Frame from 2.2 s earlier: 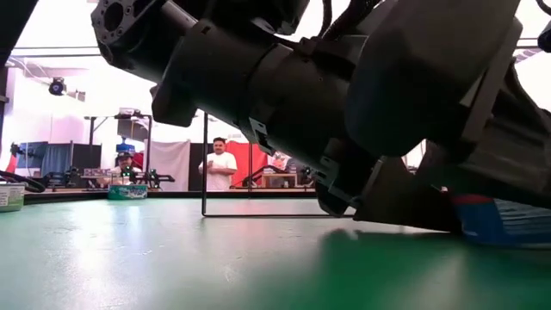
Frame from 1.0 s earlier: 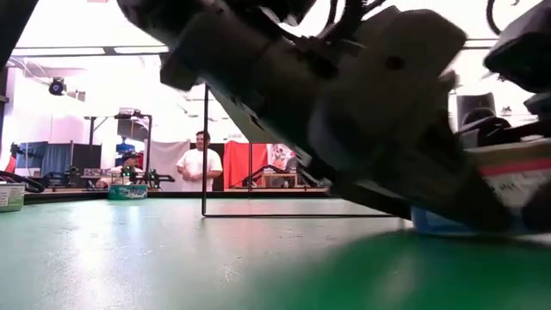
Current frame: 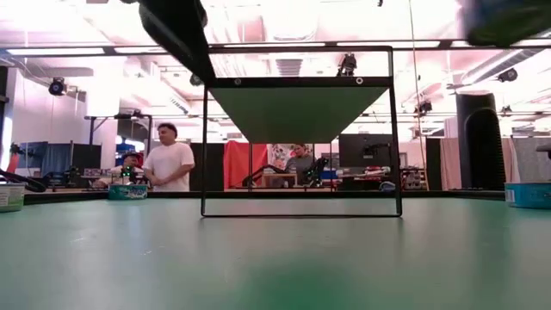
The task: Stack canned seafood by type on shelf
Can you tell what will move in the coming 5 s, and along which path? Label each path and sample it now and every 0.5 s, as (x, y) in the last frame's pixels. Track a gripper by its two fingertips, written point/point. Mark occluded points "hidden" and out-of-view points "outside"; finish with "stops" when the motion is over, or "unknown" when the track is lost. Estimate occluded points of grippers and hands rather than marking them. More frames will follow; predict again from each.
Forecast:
blue and red seafood can: (508, 14) (392, 17) (349, 46) (315, 70) (312, 79) (311, 82) stops
black wire-frame shelf: (300, 133) (288, 133) stops
left gripper: (212, 84)/(207, 76) (232, 3)/(226, 0) (259, 14)/(251, 12) (282, 26)/(273, 25) (288, 42)/(280, 40) (296, 58)/(287, 57) (304, 74)/(295, 74) stops
right gripper: (525, 4)/(486, 0) (393, 7)/(398, 26) (348, 38)/(355, 54) (311, 63)/(320, 77) (309, 70)/(318, 82) (308, 74)/(317, 84) (308, 74)/(317, 84) (310, 74)/(319, 84) (313, 75)/(324, 86) (323, 79)/(333, 93) (333, 91)/(339, 101)

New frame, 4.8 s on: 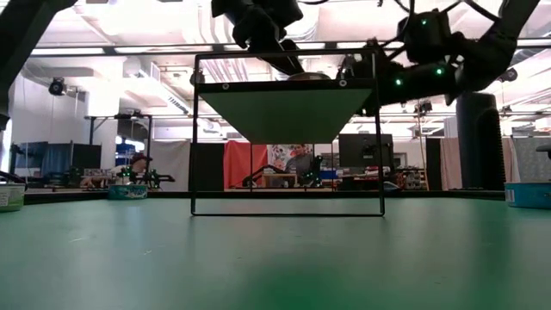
blue tuna can: (532, 195) (532, 195) (532, 195) (532, 195) (532, 195) (532, 195) (533, 196) (542, 203) (423, 217) (396, 219) (418, 203)
left gripper: (303, 73)/(294, 74) (302, 74)/(294, 74) outside outside outside (232, 29)/(229, 26) outside outside outside outside outside
right gripper: (332, 90)/(339, 100) (333, 93)/(340, 103) (335, 91)/(342, 100) (378, 107)/(386, 112) (455, 147)/(453, 147) (519, 172)/(512, 168) (536, 184)/(527, 181) (547, 185)/(544, 183) outside outside outside

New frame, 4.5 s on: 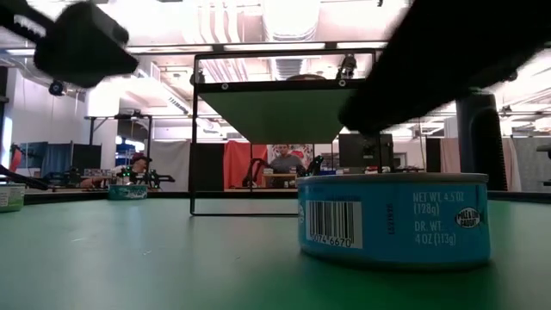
blue tuna can: (394, 220) (417, 205) (439, 189) (519, 149) (455, 154) (392, 59) (348, 15) (354, 59) (346, 74) (343, 78) (336, 80)
left gripper: outside outside (182, 229)/(238, 218) (383, 281)/(314, 215) (304, 276)/(311, 215) (232, 187)/(267, 143) (90, 15)/(184, 28) outside (325, 18)/(314, 25) (331, 51)/(320, 53) (325, 60)/(315, 61)
right gripper: outside outside (495, 177)/(508, 237) (501, 211)/(549, 177) (494, 165)/(525, 146) (403, 62)/(426, 59) (349, 0)/(362, 22) (338, 48)/(366, 67) (338, 56)/(361, 82) (330, 54)/(357, 89) (322, 51)/(352, 90)

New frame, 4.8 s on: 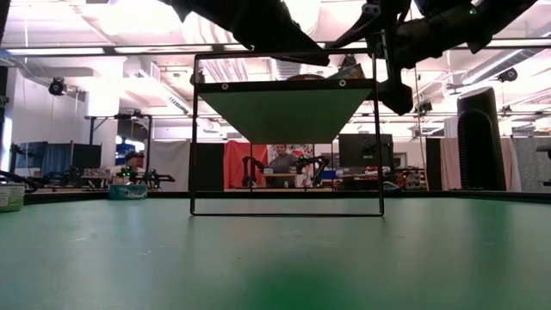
blue tuna can: (343, 80) (326, 80) (309, 81) (296, 81) (293, 81) hidden hidden hidden hidden hidden hidden
left gripper: (328, 60)/(319, 62) (320, 59)/(311, 60) (311, 58)/(303, 58) (301, 60)/(293, 60) (279, 73)/(270, 74) (259, 82)/(249, 83) (247, 86)/(237, 86) (211, 81)/(208, 83) (135, 69)/(144, 75) (90, 62)/(105, 70) outside
right gripper: (325, 49)/(355, 90) (316, 55)/(349, 88) (307, 61)/(342, 86) (303, 64)/(337, 82) (318, 33)/(340, 65) (341, 31)/(352, 49) (356, 36)/(362, 37) (392, 29)/(397, 31) (471, 26)/(477, 28) (519, 24)/(525, 26) outside

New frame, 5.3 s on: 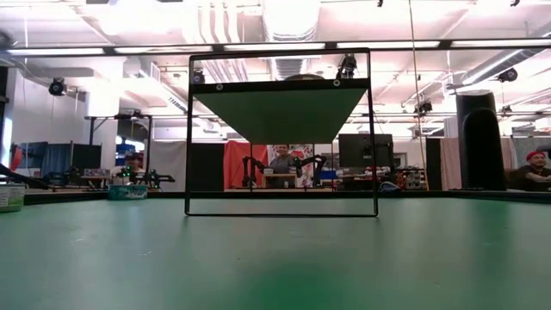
teal tuna can: hidden hidden (34, 219) (57, 219) (246, 216) (388, 216) (494, 215) (491, 212) (486, 211) (484, 211) (491, 212)
left gripper: outside outside outside outside (208, 232)/(181, 224) (309, 237)/(260, 226) (424, 243)/(339, 226) (468, 238)/(373, 225) (454, 240)/(367, 224) (404, 245)/(339, 220) (408, 243)/(345, 220)
right gripper: outside outside outside outside outside outside (549, 177)/(485, 171) (534, 185)/(476, 172) (547, 127)/(467, 127) (546, 135)/(441, 139) (549, 194)/(446, 188)

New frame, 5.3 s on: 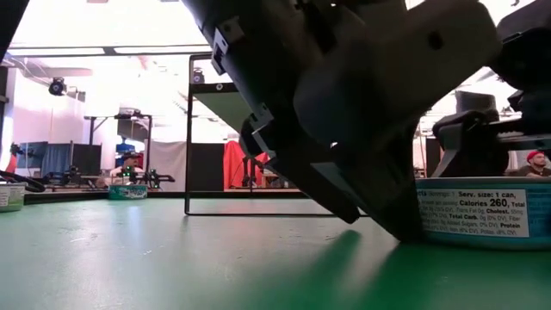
teal tuna can: (501, 213) (506, 213) (511, 213) hidden hidden hidden (224, 51) (233, 56) (248, 60) (260, 59) (255, 69)
left gripper: (417, 240)/(352, 219) (421, 240)/(356, 219) (425, 240)/(359, 219) (339, 215)/(290, 197) (232, 184)/(203, 169) (124, 153)/(116, 142) (109, 80)/(102, 74) (125, 35)/(113, 24) (138, 19)/(130, 7) (150, 22)/(151, 8) (179, 15)/(178, 3)
right gripper: (549, 220)/(430, 202) (549, 222)/(434, 203) (549, 223)/(437, 204) outside outside outside (216, 46)/(248, 55) (220, 49)/(256, 59) (231, 55)/(271, 64) (239, 54)/(283, 65) (232, 71)/(281, 74)

